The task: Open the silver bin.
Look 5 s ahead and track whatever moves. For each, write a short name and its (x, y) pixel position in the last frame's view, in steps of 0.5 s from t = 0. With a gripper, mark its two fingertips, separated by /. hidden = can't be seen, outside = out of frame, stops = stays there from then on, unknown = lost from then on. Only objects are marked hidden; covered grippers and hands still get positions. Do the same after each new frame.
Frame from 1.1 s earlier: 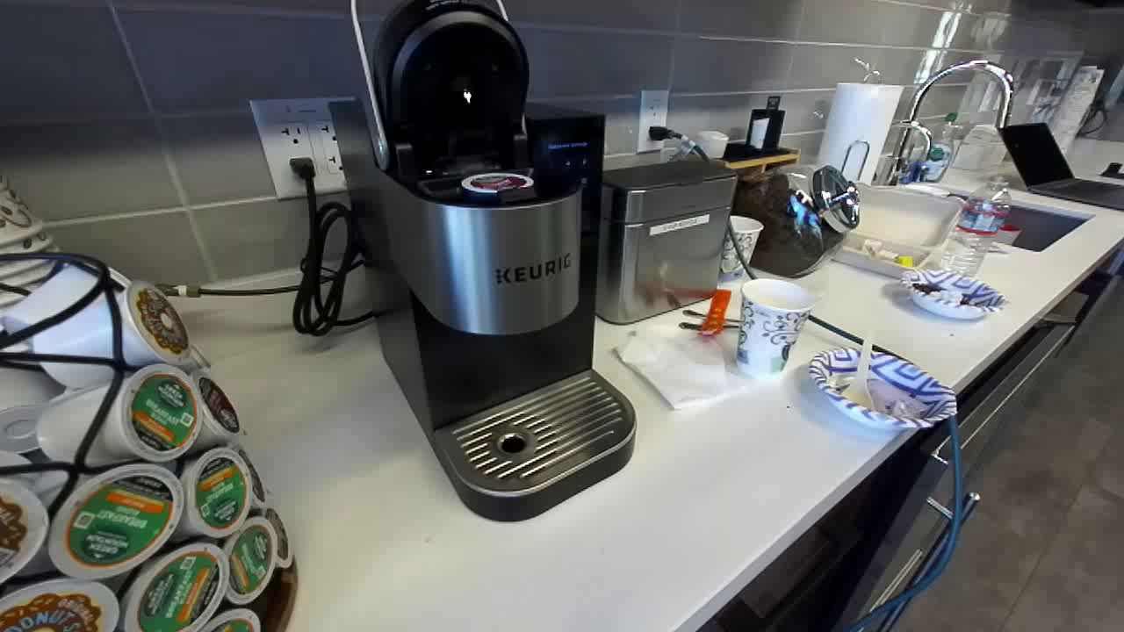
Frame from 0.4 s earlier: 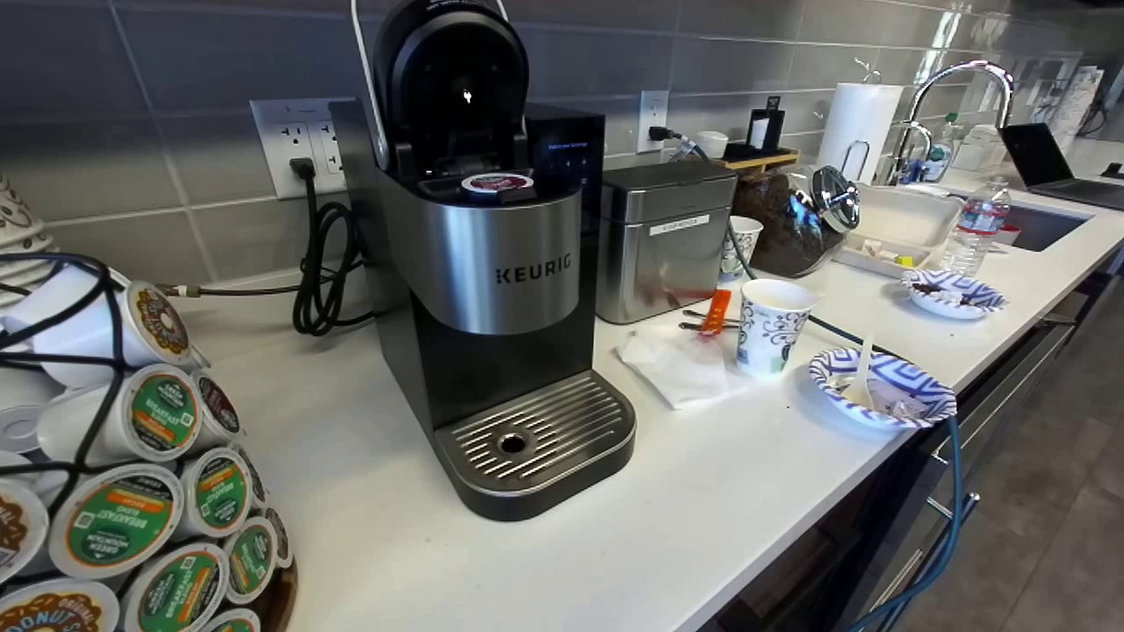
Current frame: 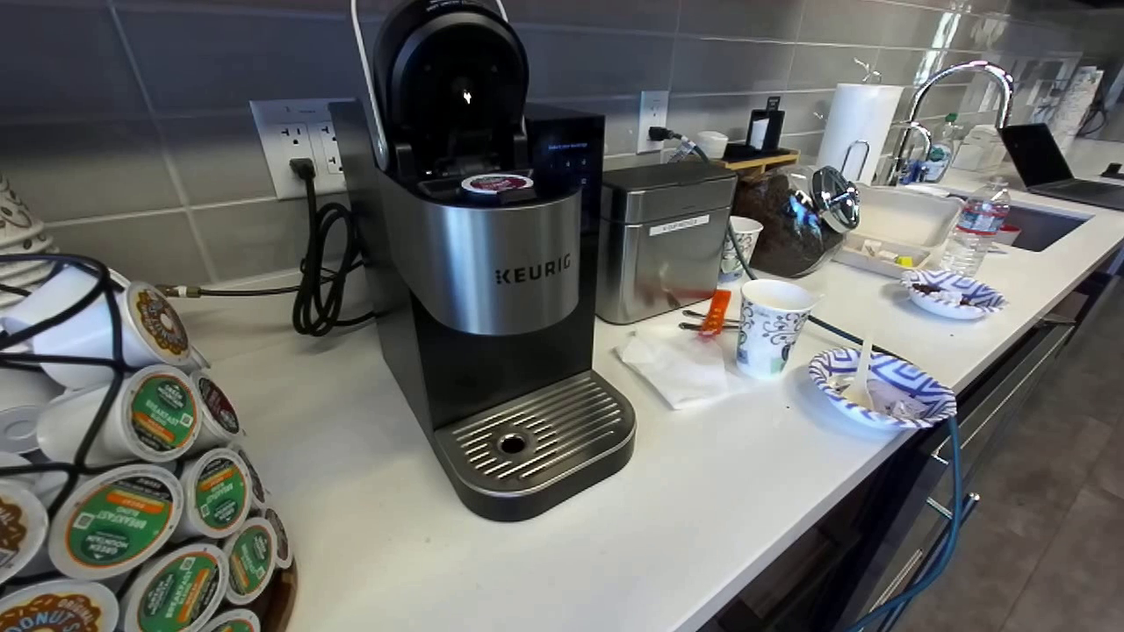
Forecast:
gripper: outside (985, 92)/(977, 137) (891, 99)/(883, 156) (885, 85)/(874, 145) (810, 103)/(795, 164) (760, 97)/(746, 163) (754, 114)/(745, 180) (730, 136)/(732, 203) (726, 122)/(726, 189) (705, 119)/(707, 186) (693, 126)/(696, 190)

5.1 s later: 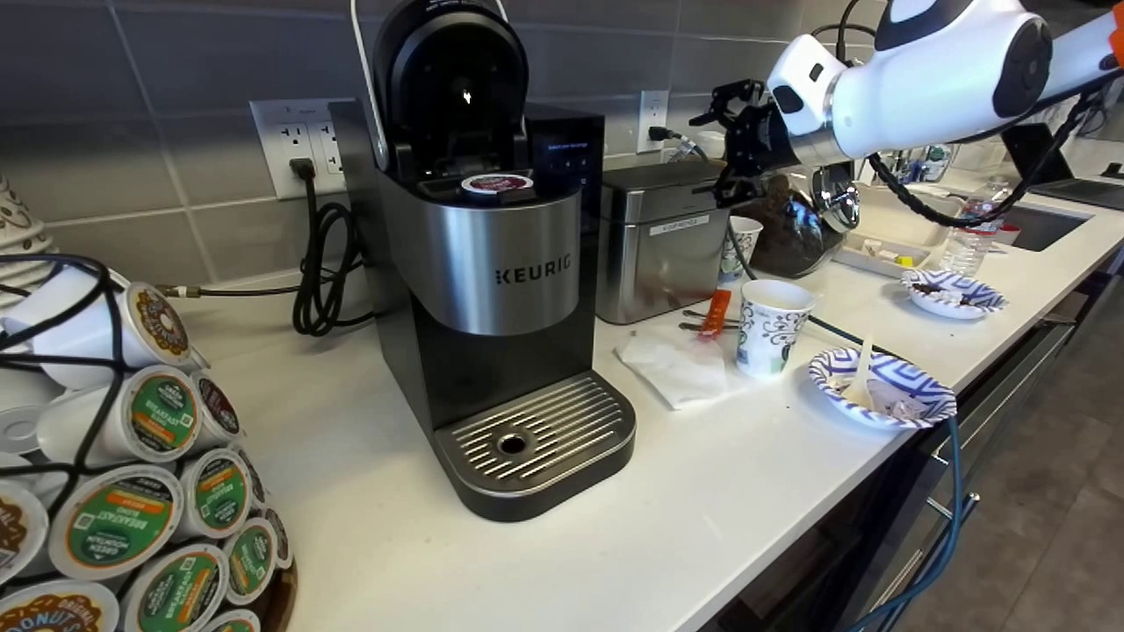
silver bin lid: (667, 174) (667, 174) (666, 167) (661, 157) (654, 146) (648, 136) (645, 132) stops
gripper: (692, 125)/(694, 189) (687, 125)/(690, 187) (683, 119)/(686, 181) (680, 46)/(676, 116) (682, 31)/(673, 100) (666, 33)/(654, 100) (675, 22)/(658, 89) (678, 30)/(659, 94) (670, 33)/(650, 96) (703, 30)/(672, 89) (769, 64)/(741, 112)

